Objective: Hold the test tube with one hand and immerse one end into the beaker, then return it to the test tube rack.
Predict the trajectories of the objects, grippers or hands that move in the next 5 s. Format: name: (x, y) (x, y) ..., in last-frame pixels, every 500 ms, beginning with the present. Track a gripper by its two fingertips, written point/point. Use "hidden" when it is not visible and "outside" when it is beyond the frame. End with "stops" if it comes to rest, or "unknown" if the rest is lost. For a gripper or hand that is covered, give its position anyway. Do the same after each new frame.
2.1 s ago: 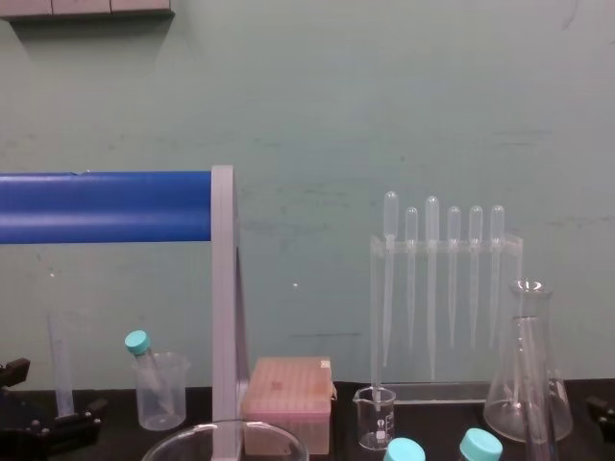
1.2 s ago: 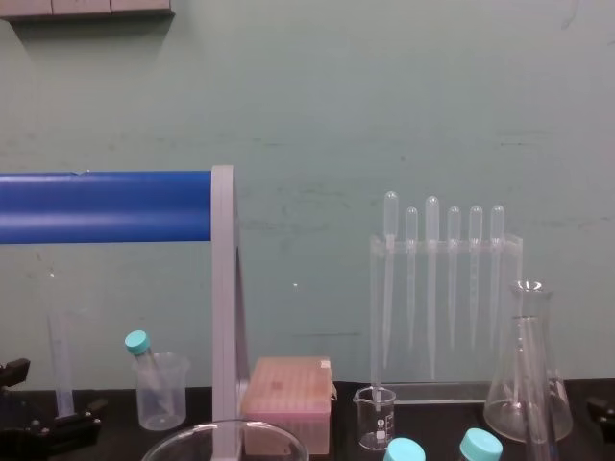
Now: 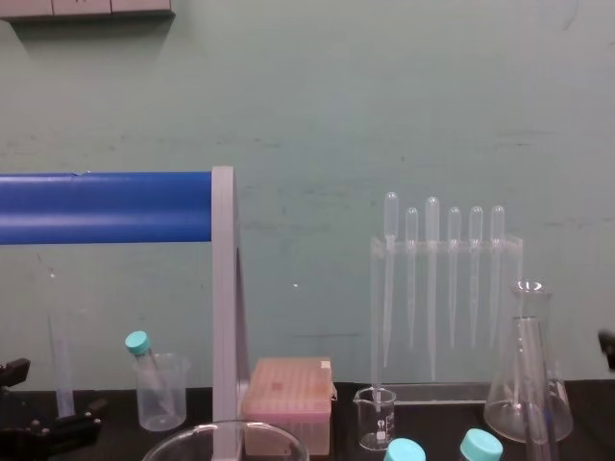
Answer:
right gripper: (603, 342)/(613, 313) (571, 294)/(613, 268) (539, 245)/(613, 223) (511, 279)/(601, 253) (487, 345)/(575, 313) (467, 372)/(552, 339) (461, 384)/(543, 352) (467, 381)/(542, 354) (475, 377)/(535, 357) (489, 373)/(518, 362) (487, 368)/(513, 358)

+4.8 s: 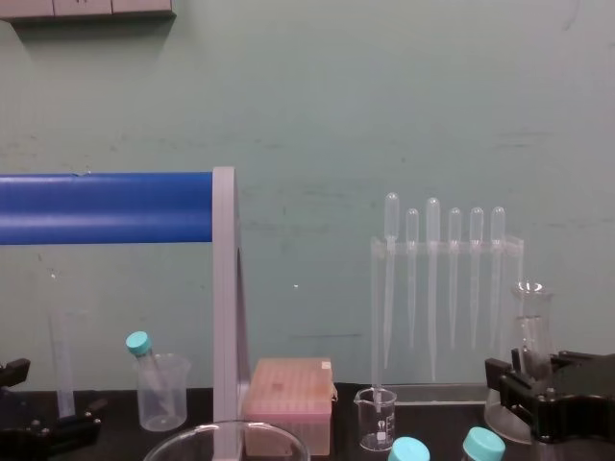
glass test tube with liquid: (547, 436) (535, 427) (529, 395) (522, 362) (516, 329) (518, 327) (519, 327) (519, 327) (515, 299) (510, 272) (445, 233)
right gripper: (491, 373)/(517, 362) (480, 362)/(506, 352) (478, 324)/(504, 315) (475, 287)/(501, 278) (472, 249)/(498, 241) (473, 245)/(499, 238) (474, 244)/(500, 237) (474, 244)/(500, 237) (472, 217)/(498, 212) (471, 190)/(496, 186) (406, 151)/(428, 147)

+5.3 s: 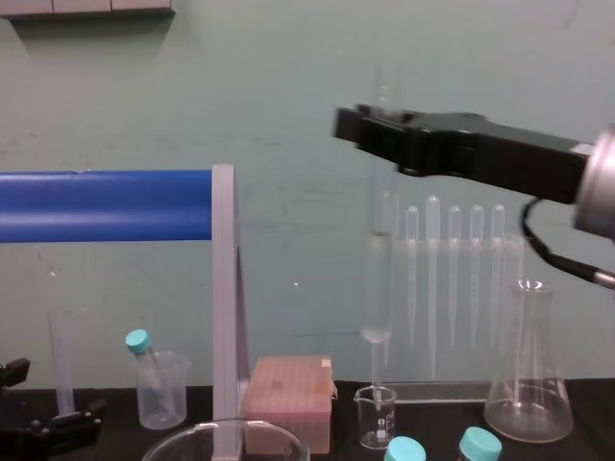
glass test tube with liquid: (381, 205) (289, 194) (231, 239) (218, 319) (216, 365) (209, 396) (219, 413) stops
right gripper: (341, 123)/(361, 119) (240, 103)/(261, 100) (175, 141)/(196, 138) (156, 221)/(178, 216) (153, 273)/(174, 266) (145, 310)/(165, 301) (154, 331)/(173, 320) stops

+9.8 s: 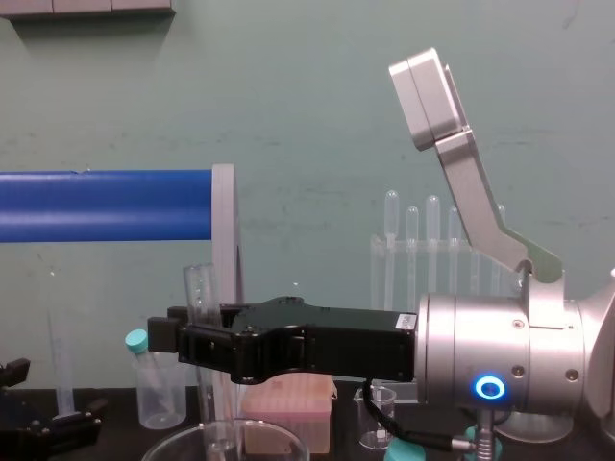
glass test tube with liquid: (219, 416) (211, 390) (257, 242) (404, 169) (507, 214) (539, 253) (564, 272) (594, 293) (586, 332) (555, 351) (533, 359)
right gripper: (154, 334)/(173, 323) (147, 303)/(166, 293) (203, 155)/(222, 147) (361, 78)/(381, 74) (457, 121)/(480, 116) (486, 154)/(510, 149) (510, 174)/(534, 169) (541, 193)/(565, 188) (535, 234)/(558, 228) (503, 258)/(524, 252) (479, 270)/(499, 264)

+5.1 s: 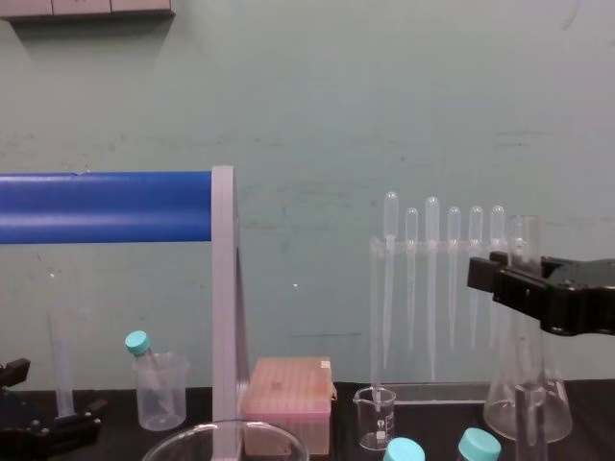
glass test tube with liquid: (529, 361) (522, 358) (523, 358) (534, 359) (574, 362) (575, 373) (557, 390) (545, 421) (550, 431) (546, 435) (542, 438)
right gripper: (474, 273)/(494, 267) (469, 271)/(489, 265) (470, 271)/(490, 265) (479, 271)/(500, 264) (518, 270)/(539, 264) (522, 282)/(542, 276) (504, 302)/(524, 296) (491, 337)/(510, 330) (496, 354)/(514, 347) (487, 355)/(525, 342) (477, 356)/(536, 337)

